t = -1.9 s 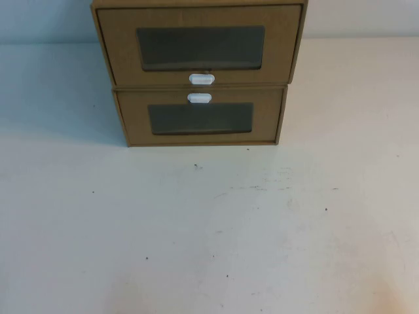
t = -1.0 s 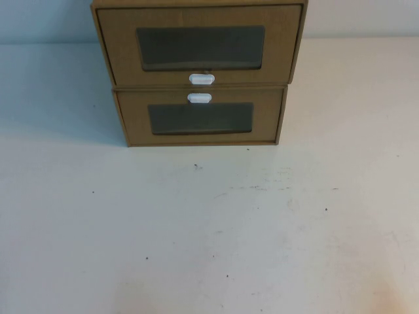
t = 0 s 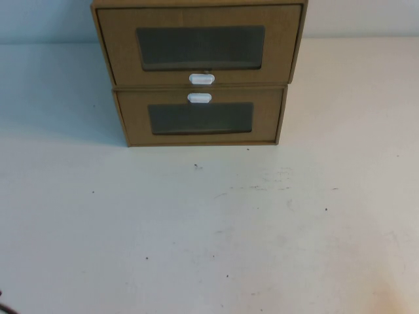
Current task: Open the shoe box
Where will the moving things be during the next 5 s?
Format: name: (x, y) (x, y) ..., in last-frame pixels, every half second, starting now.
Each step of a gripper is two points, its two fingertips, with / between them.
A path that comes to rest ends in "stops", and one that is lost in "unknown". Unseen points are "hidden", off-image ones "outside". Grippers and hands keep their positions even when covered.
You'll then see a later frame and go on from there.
right gripper: outside outside outside outside outside outside outside outside outside (251, 177)/(273, 139) (220, 158)/(224, 126)

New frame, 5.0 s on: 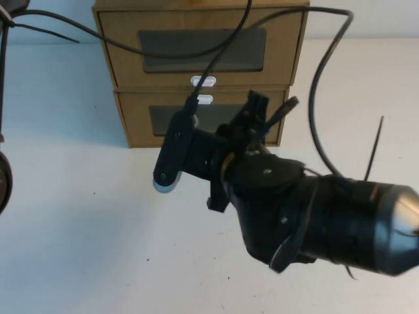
cardboard shoe box drawer with window and white tab: (202, 46) (202, 46) (204, 53) (204, 53) (204, 53) (204, 53) (204, 53) (204, 53) (207, 55) (211, 63) (217, 81)
two-tier brown cardboard shoe box: (202, 71) (202, 71) (204, 76) (204, 76) (204, 76) (204, 76) (204, 76) (204, 76) (207, 78) (209, 77) (210, 77)
right gripper: (221, 160)/(225, 128) (202, 133)/(204, 101) (210, 110)/(215, 82) (210, 109)/(215, 81) (203, 107)/(206, 85) (203, 99)/(205, 81) (202, 93)/(204, 80) (203, 89)/(204, 81) (207, 92)/(207, 84) (211, 108)/(211, 100) (220, 142)/(220, 133)

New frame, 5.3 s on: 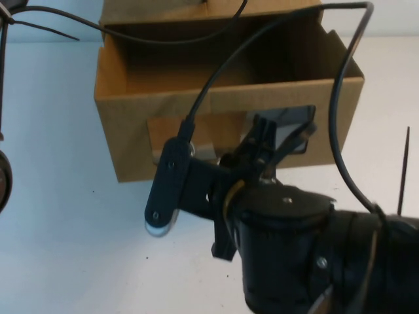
cardboard shoe box drawer with window and white tab: (221, 96) (227, 119) (224, 130) (221, 134) stops
right gripper: (227, 167)/(228, 159) (234, 207)/(234, 198) (240, 227)/(246, 203) (231, 242)/(272, 188) (311, 176)/(345, 119) outside outside outside outside outside outside

